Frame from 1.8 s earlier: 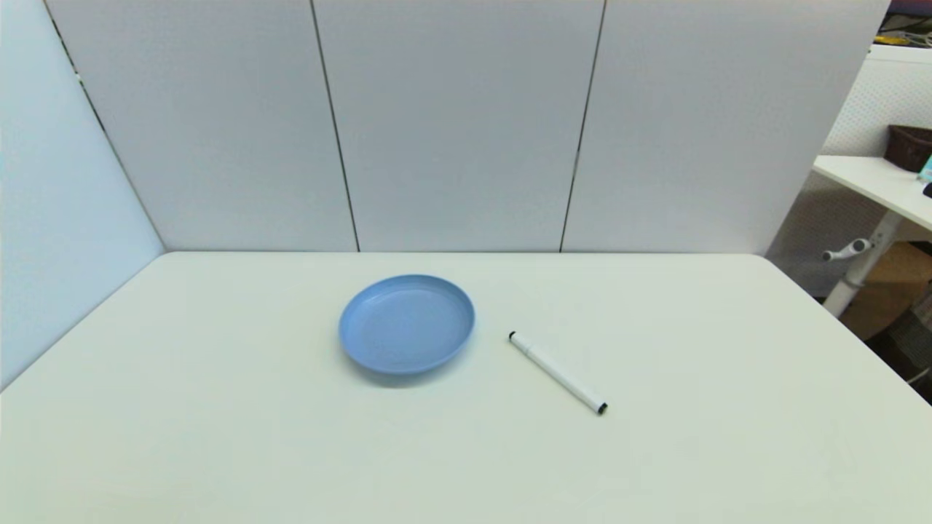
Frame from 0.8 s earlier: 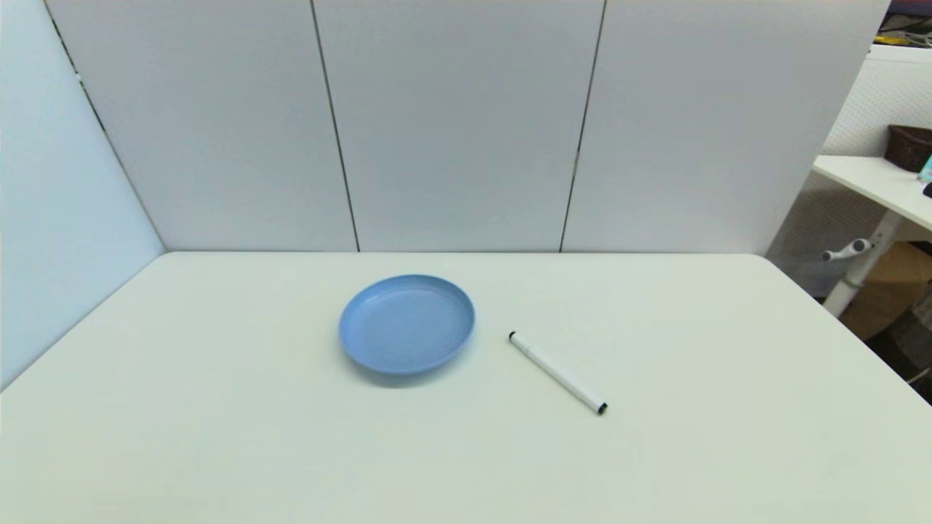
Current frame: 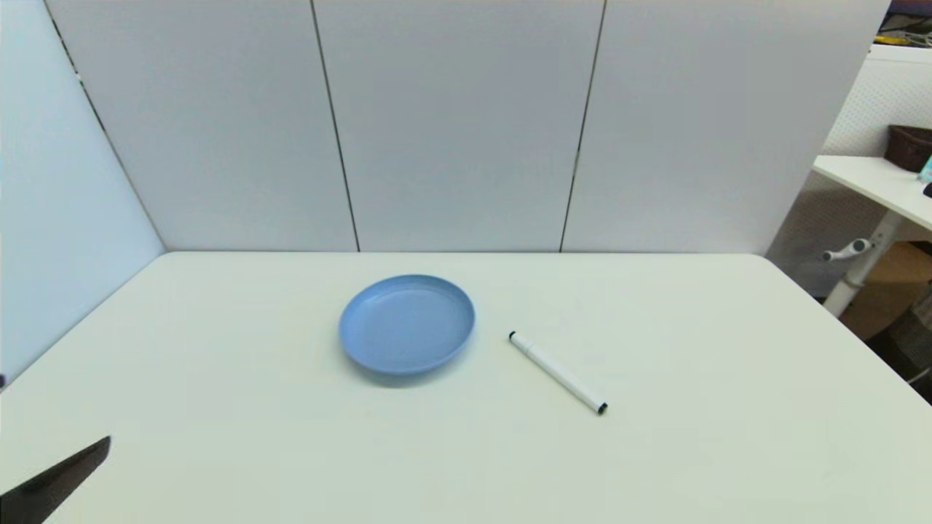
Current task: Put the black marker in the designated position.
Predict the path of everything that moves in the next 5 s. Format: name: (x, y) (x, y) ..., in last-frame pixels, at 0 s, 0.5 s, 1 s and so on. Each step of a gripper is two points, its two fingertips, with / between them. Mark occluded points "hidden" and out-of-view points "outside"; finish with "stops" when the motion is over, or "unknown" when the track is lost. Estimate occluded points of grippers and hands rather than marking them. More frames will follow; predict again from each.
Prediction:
robot's left gripper: (15, 373)/(117, 433) (306, 264)/(357, 333) (452, 286)/(504, 352) (491, 287)/(548, 345) (469, 300)/(545, 331) (477, 322)/(559, 339) (518, 332)/(597, 348) (521, 340)/(596, 357) (518, 348)/(592, 362) (516, 352)/(590, 363) (515, 356)/(588, 362)

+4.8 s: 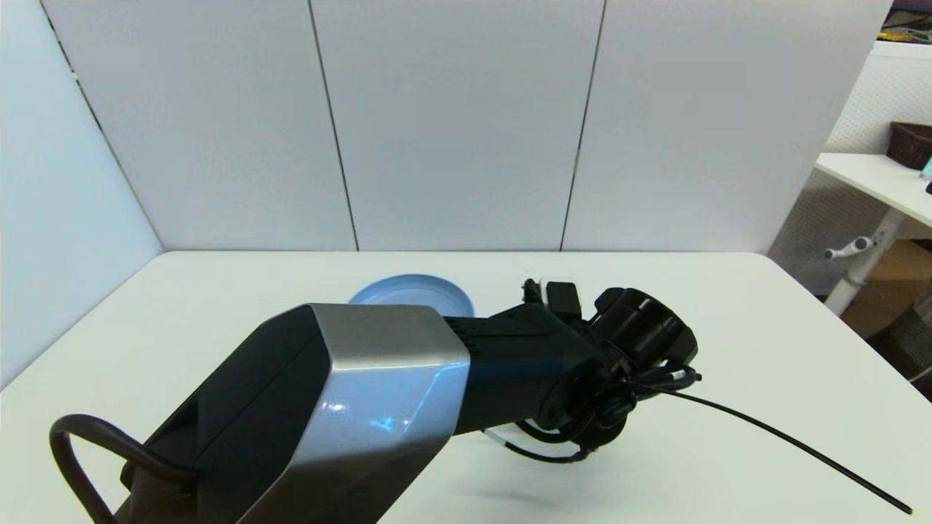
white marker with black ends: hidden hidden hidden hidden hidden (440, 318) (296, 304) (276, 305) (291, 313) (298, 316) (302, 319)
robot's left gripper: (515, 355)/(589, 362) (516, 356)/(589, 362) (521, 357)/(582, 362) (546, 358)/(553, 358) (540, 345)/(548, 346) (446, 292)/(455, 294) (298, 289)/(307, 290) (285, 289)/(292, 289) (300, 305)/(307, 306) (307, 308)/(313, 308) (310, 307)/(316, 307)

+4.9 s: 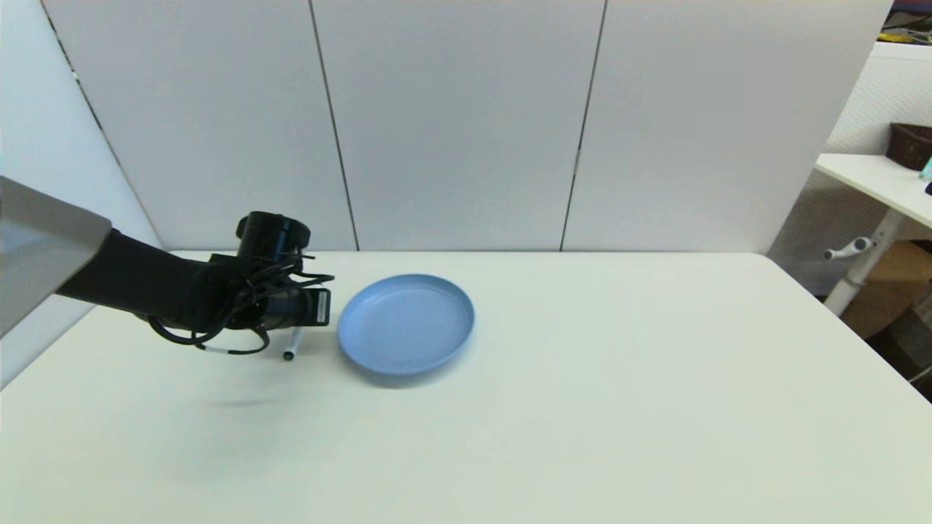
robot's left gripper: (310, 307)/(316, 307) (308, 303)/(314, 303) (292, 299)/(328, 301) (229, 274)/(291, 276) (92, 274)/(186, 282) outside/(84, 367) outside/(71, 501) outside outside outside outside

